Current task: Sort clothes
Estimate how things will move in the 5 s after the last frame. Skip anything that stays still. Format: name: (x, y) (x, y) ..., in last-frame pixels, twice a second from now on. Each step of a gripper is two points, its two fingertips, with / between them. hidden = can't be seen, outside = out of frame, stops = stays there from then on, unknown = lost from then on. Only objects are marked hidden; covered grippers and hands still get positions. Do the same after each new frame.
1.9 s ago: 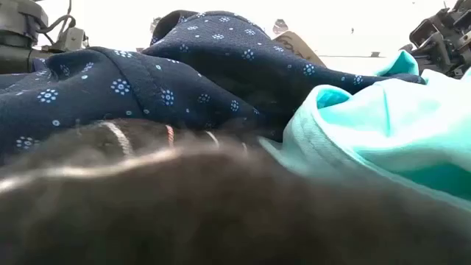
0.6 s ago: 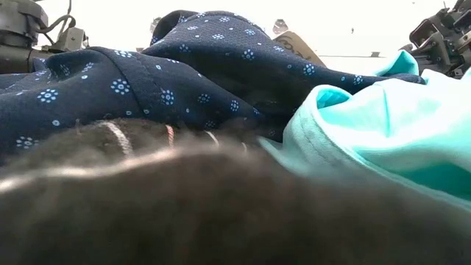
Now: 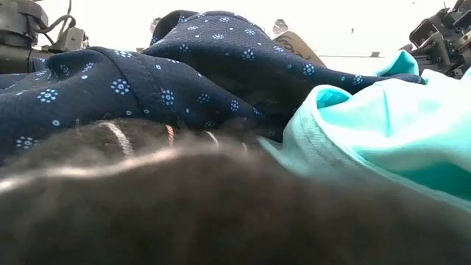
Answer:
robot's left gripper: (131, 87)/(132, 79) (131, 87)/(132, 79) (131, 87)/(132, 79) (131, 87)/(132, 79) (131, 86)/(132, 79) (131, 87)/(132, 79) (131, 88)/(132, 77) (131, 87)/(132, 76) (129, 43)/(126, 31) (134, 26)/(132, 15) (141, 28)/(138, 16)
robot's right gripper: (377, 69)/(368, 79) (377, 69)/(368, 79) (377, 69)/(368, 79) (377, 69)/(368, 79) (377, 69)/(368, 79) (377, 69)/(368, 79) (376, 66)/(367, 76) (371, 58)/(365, 71) (379, 0)/(372, 15) outside outside

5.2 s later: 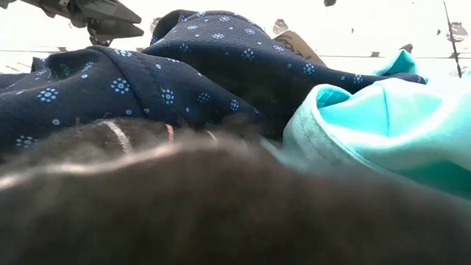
navy floral garment: (180, 92) (180, 92) (180, 92) (180, 87) (178, 76) (177, 65) (205, 62) (241, 60) (276, 59) (265, 60) (268, 60)
turquoise shorts: (372, 129) (372, 129) (372, 129) (372, 126) (374, 120) (375, 113) (374, 115) (373, 120) (372, 124) stops
robot's left gripper: (145, 34)/(142, 23) (142, 30)/(134, 15) (148, 37)/(141, 22) (148, 42)/(140, 28) (153, 58)/(145, 45) (154, 53)/(145, 40) (155, 51)/(145, 39) (157, 46)/(148, 33) (155, 35)/(144, 18) (171, 38)/(160, 22) (196, 64)/(185, 43)
robot's right gripper: outside outside (295, 36)/(284, 54) (261, 73)/(253, 87) (253, 36)/(253, 37) outside outside outside outside outside outside

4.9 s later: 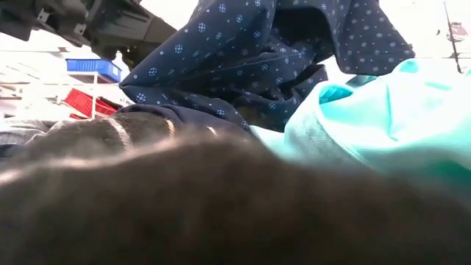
navy floral garment: (266, 60) (274, 60) (295, 57) (283, 40) (253, 19) (252, 22) (269, 35) (258, 37) (251, 39) (242, 43) (228, 50)
robot's left gripper: (195, 60)/(185, 41) (242, 52)/(244, 27) (278, 123)/(290, 118) outside outside outside (240, 37)/(241, 37) (217, 89)/(218, 89) (206, 57)/(207, 54) (168, 22)/(170, 16) (160, 9)/(162, 3)
robot's right gripper: outside outside outside outside outside outside outside outside outside outside (224, 24)/(224, 24)

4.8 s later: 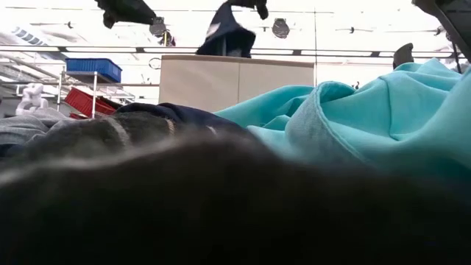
robot's left gripper: (155, 25)/(157, 19) (166, 13)/(168, 7) (165, 22)/(169, 17) (165, 17)/(168, 12) (165, 16)/(168, 12) (165, 16)/(168, 11) (166, 15)/(169, 10) outside outside outside (277, 5)/outside
robot's right gripper: (227, 4)/(227, 4) (239, 49)/(239, 49) (228, 95)/(228, 95) (238, 134)/(238, 133) (236, 104)/(237, 102) (252, 37)/(254, 42) outside/(282, 1) outside outside outside/(387, 40) outside/(376, 16)

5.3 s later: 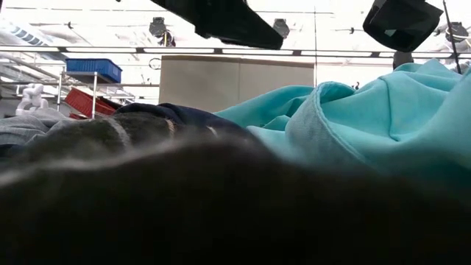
turquoise shorts: (372, 125) (372, 125) (370, 124) (364, 111) (341, 95) (300, 98) (261, 93) (238, 90) (237, 89) (236, 87) (235, 85)
robot's left gripper: (280, 45)/(280, 42) (279, 88)/(280, 90) (278, 103)/(280, 104) (294, 51)/(294, 51) outside outside outside outside outside outside outside
robot's right gripper: outside/(377, 25) outside/(376, 27) outside/(375, 31) outside/(369, 25) outside outside/(375, 22) (408, 76)/(399, 99) (365, 116)/(366, 119) (302, 87)/(302, 87) outside outside

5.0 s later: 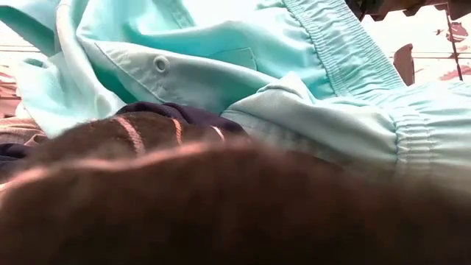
turquoise shorts: (235, 85) (224, 85) (217, 88) (217, 90) (217, 94) (217, 96) (224, 90) (235, 79) (235, 74) (213, 66) (195, 65)
robot's left gripper: outside outside outside (245, 9)/outside (252, 60)/(254, 63) (254, 58)/(254, 59) (245, 45)/(245, 45) outside outside outside outside
robot's right gripper: outside outside outside outside outside outside outside outside outside outside outside/(348, 6)

